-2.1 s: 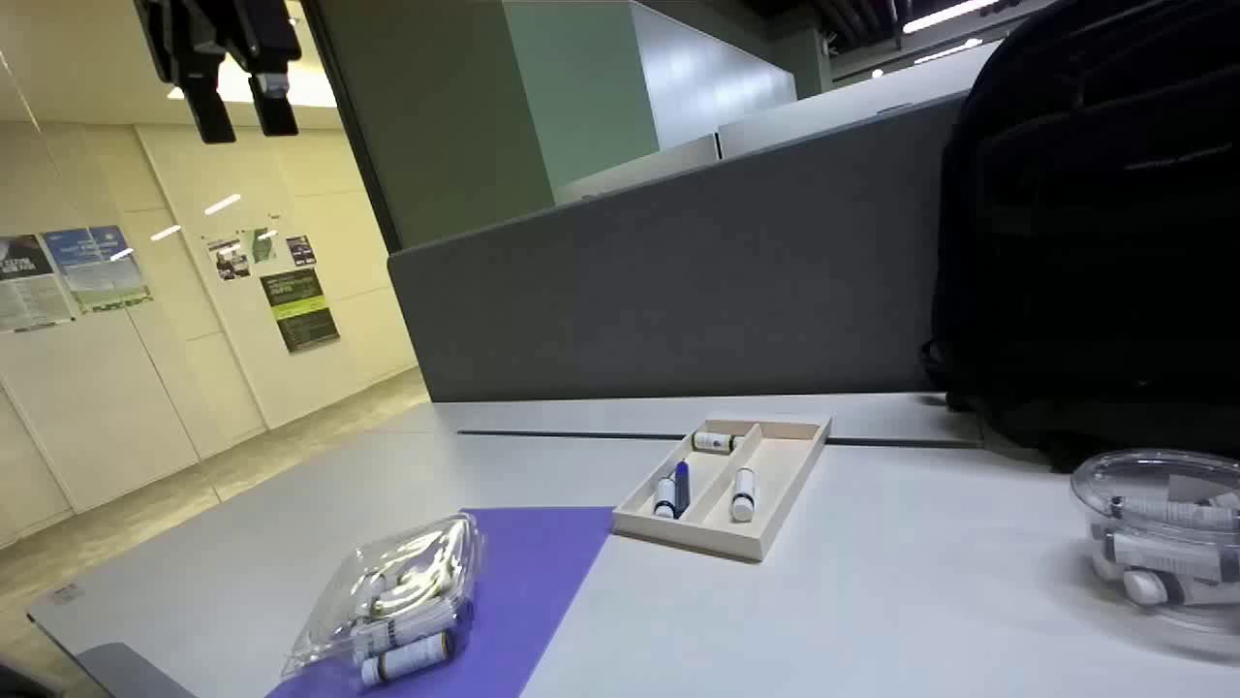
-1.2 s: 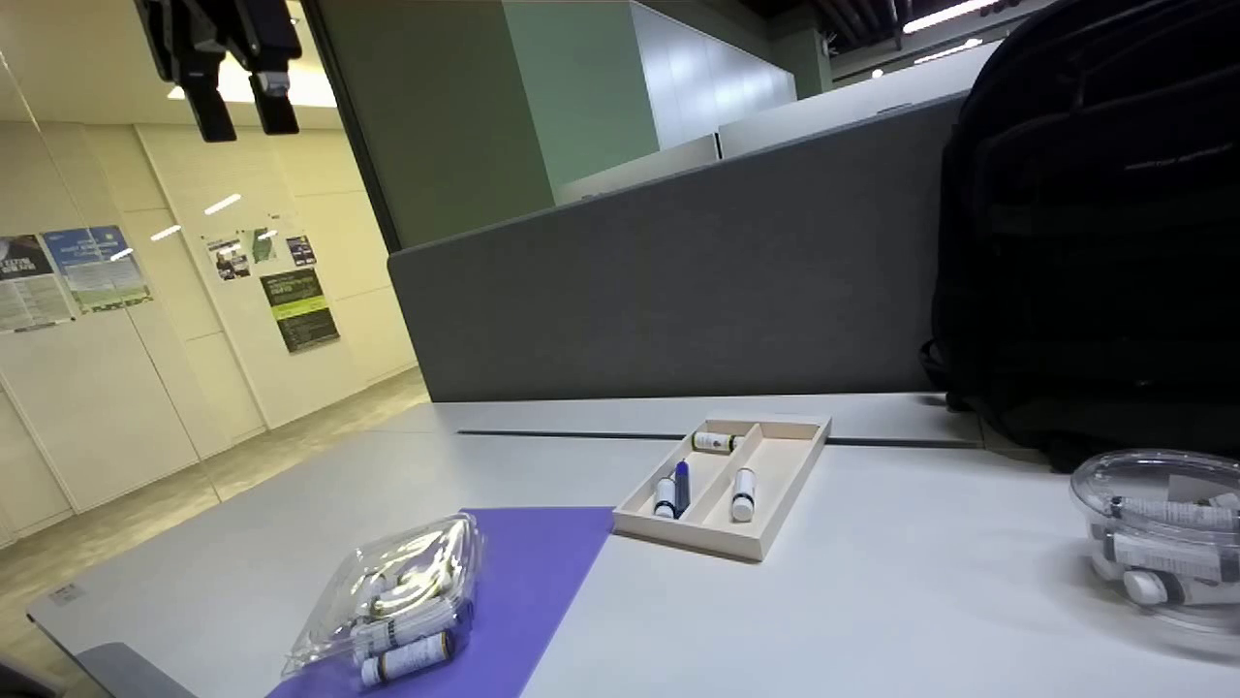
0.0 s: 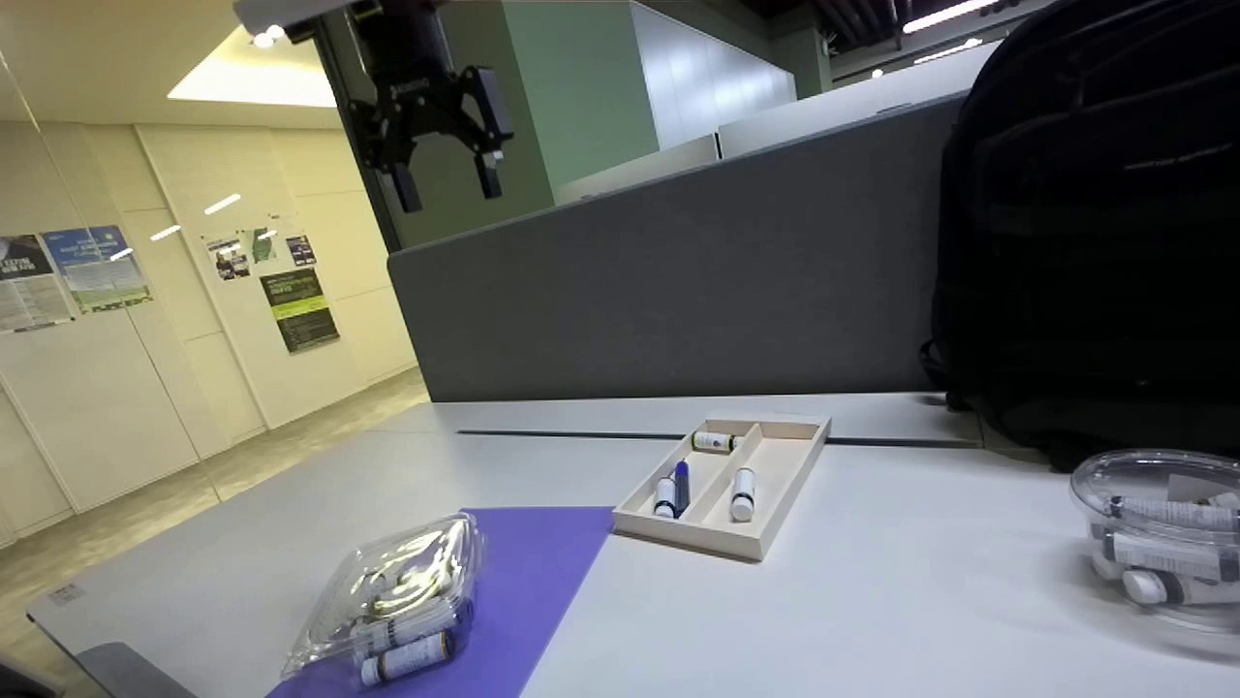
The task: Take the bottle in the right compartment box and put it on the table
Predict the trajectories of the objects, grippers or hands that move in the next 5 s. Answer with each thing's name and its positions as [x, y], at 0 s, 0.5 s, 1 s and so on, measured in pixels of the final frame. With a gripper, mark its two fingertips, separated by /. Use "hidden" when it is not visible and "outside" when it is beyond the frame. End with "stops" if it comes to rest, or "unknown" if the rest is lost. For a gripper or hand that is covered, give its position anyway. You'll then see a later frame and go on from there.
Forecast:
gripper: [494, 197]/[419, 210] [506, 222]/[429, 228] [585, 269]/[512, 280] [674, 329]/[604, 343] [696, 333]/[628, 348] [743, 386]/[670, 404] [794, 438]/[716, 455] [795, 475]/[731, 490] [763, 486]/[740, 493] stops

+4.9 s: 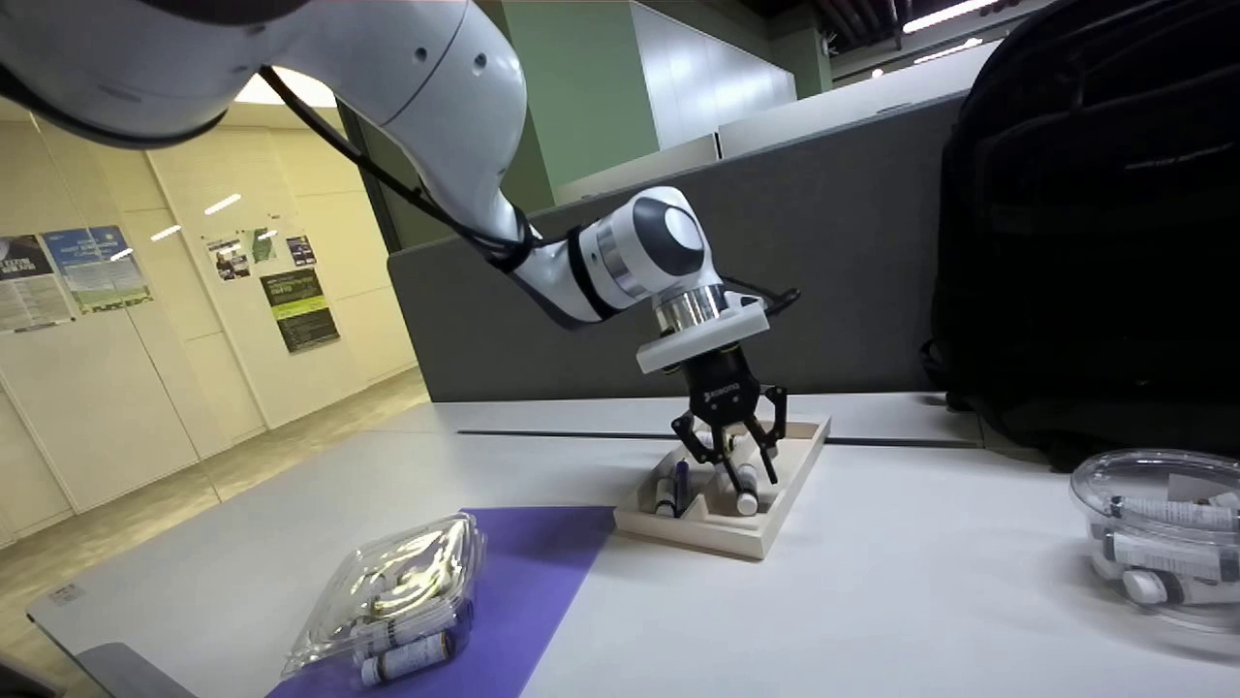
small bottle with white cap: [746, 491] [753, 489] [738, 489] [740, 487] [739, 487] [721, 471] [697, 442] [625, 478] [574, 539] [557, 550] [556, 551]
gripper: [775, 482]/[742, 491] [768, 488]/[757, 491] [761, 479]/[712, 493] [769, 481]/[699, 501] [762, 488]/[714, 501] [750, 494]/[730, 500] [719, 451]/[700, 458] [644, 480]/[623, 488] [589, 550]/[569, 559] [575, 543]/[547, 559] [575, 478]/[510, 502]

